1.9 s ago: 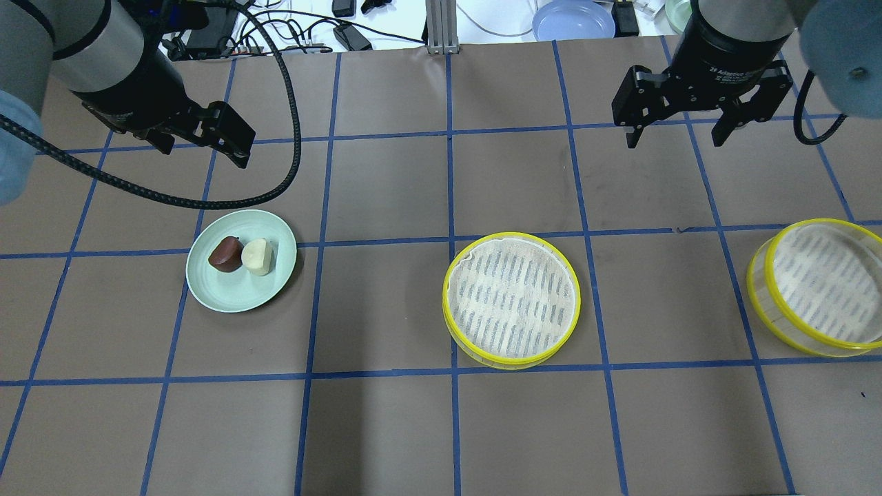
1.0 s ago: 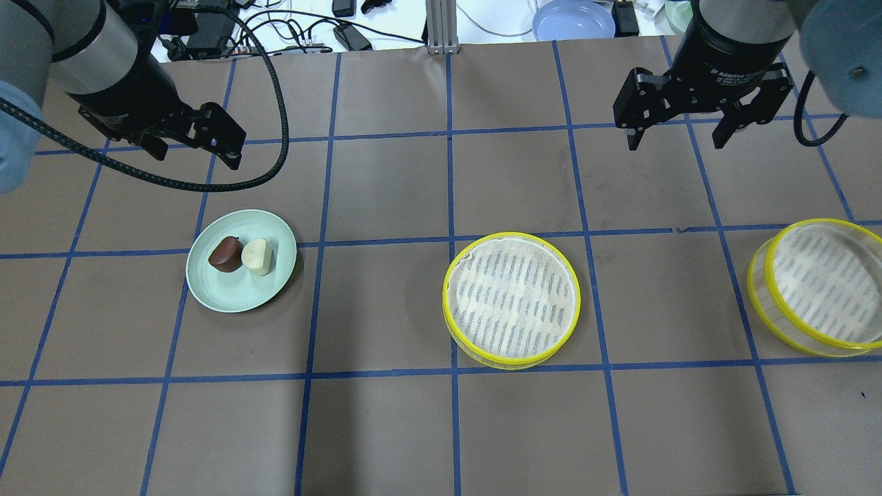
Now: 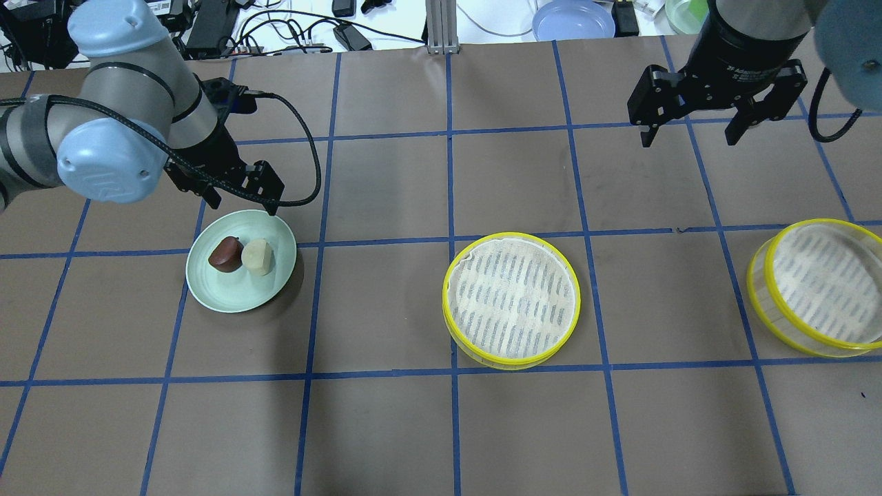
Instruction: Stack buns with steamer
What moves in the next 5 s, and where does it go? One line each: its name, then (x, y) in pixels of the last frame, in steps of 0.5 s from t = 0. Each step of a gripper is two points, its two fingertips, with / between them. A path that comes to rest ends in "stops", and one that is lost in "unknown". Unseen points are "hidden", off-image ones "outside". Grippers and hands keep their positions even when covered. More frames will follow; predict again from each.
white bun: (256, 256) (256, 256) (256, 256) (255, 256) (253, 252) (292, 219) (414, 215) (467, 249) (488, 276) (496, 284) (493, 284)
yellow-rimmed steamer basket: (823, 287) (823, 287) (823, 287) (823, 287) (823, 287) (823, 287) (830, 290) (827, 262) (775, 231) (687, 210) (628, 220)
robot's left gripper: (220, 204)/(273, 210) (237, 226)/(281, 231) (242, 239)/(281, 244) (245, 249)/(276, 253) (249, 248)/(253, 248) (286, 215)/(290, 214) (406, 208)/(409, 208) (476, 251)/(479, 250) (481, 267)/(484, 267) (470, 278)/(486, 274) (408, 267)/(460, 256)
robot's right gripper: (647, 141)/(725, 139) (675, 137)/(752, 134) (728, 141)/(805, 138) (837, 207)/outside (879, 261)/outside outside outside outside (865, 217)/(871, 217) (761, 205)/(766, 205) (709, 213)/(714, 214)

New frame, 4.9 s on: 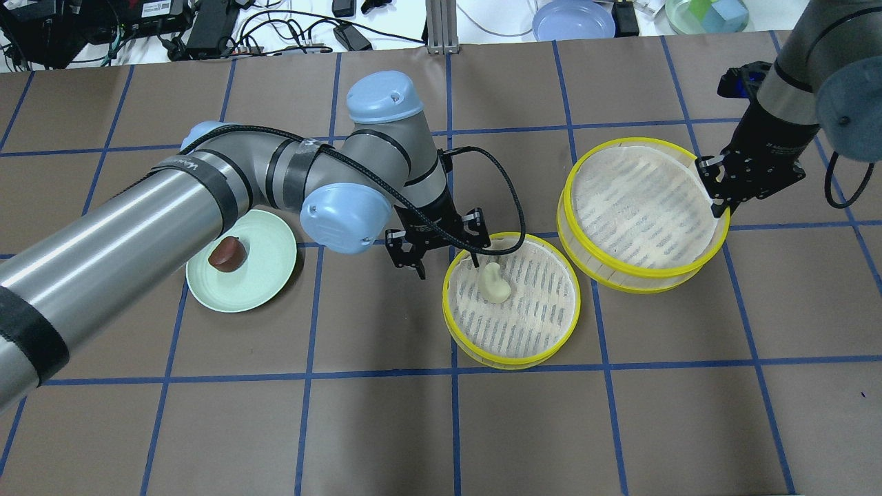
brown bun: (226, 254) (226, 254) (226, 254) (226, 254) (226, 254) (226, 254) (226, 253) (225, 250) (244, 222) (345, 224) (445, 256)
yellow-rimmed steamer basket: (644, 215) (586, 235) (545, 258) (513, 279) (514, 284) stops
robot's left gripper: (430, 274)/(475, 263) (337, 224)/(392, 215) (228, 191)/(284, 192) (169, 193)/(219, 199) (181, 214)/(226, 221) (197, 237)/(238, 245) (214, 246)/(251, 252) (224, 248)/(238, 250) (233, 222)/(239, 222) (343, 203)/(348, 202) (447, 250)/(452, 249)
robot's right gripper: (720, 212)/(725, 212) (665, 229)/(670, 229) (601, 249)/(606, 249) (582, 271)/(587, 270) (583, 276)/(588, 276) (585, 279)/(590, 278) (565, 263)/(605, 258) (575, 180)/(642, 173) (683, 120)/(764, 119) (738, 98)/(830, 99) (747, 102)/(842, 104)

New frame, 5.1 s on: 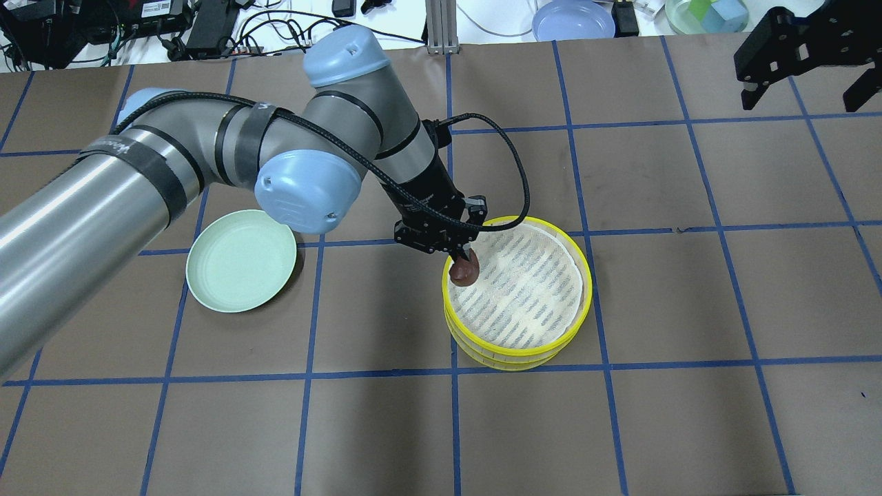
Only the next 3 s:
brown bun: (464, 267) (477, 280) (480, 265) (477, 269) stops
robot's left gripper: (460, 259)/(465, 258) (474, 276)/(480, 274) (449, 272)/(498, 256) (389, 235)/(446, 222) (267, 170)/(332, 168) (154, 149)/(226, 151) (129, 152)/(203, 152)
robot's right gripper: (748, 102)/(842, 104) (747, 104)/(841, 105) (728, 97)/(819, 103) (674, 106)/(761, 118) (641, 148)/(725, 157) (638, 109)/(720, 116) (635, 104)/(715, 110)

